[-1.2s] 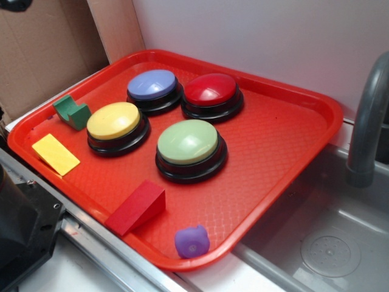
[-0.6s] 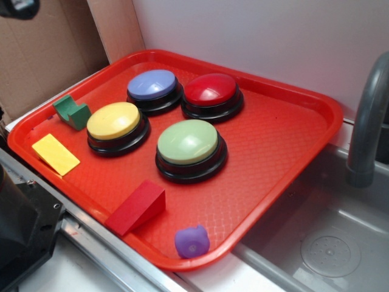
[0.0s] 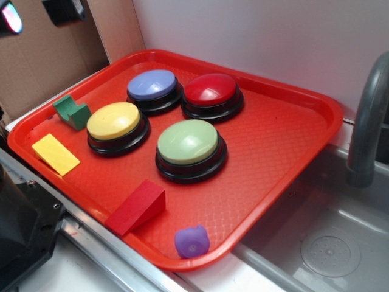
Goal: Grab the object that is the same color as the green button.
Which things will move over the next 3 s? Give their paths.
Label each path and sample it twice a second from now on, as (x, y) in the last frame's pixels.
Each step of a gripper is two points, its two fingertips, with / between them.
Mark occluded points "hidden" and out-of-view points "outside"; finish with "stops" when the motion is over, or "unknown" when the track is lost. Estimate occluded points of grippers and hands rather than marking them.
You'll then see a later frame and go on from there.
green arch block: (72, 113) (72, 113) (72, 113) (69, 114) (66, 112) (61, 102) (62, 69)
robot's right gripper: (22, 38)/(72, 27) (41, 80)/(87, 68) (47, 109)/(87, 95) (49, 128)/(85, 111) (53, 126)/(84, 110) (57, 109)/(86, 98) (74, 74)/(106, 69)

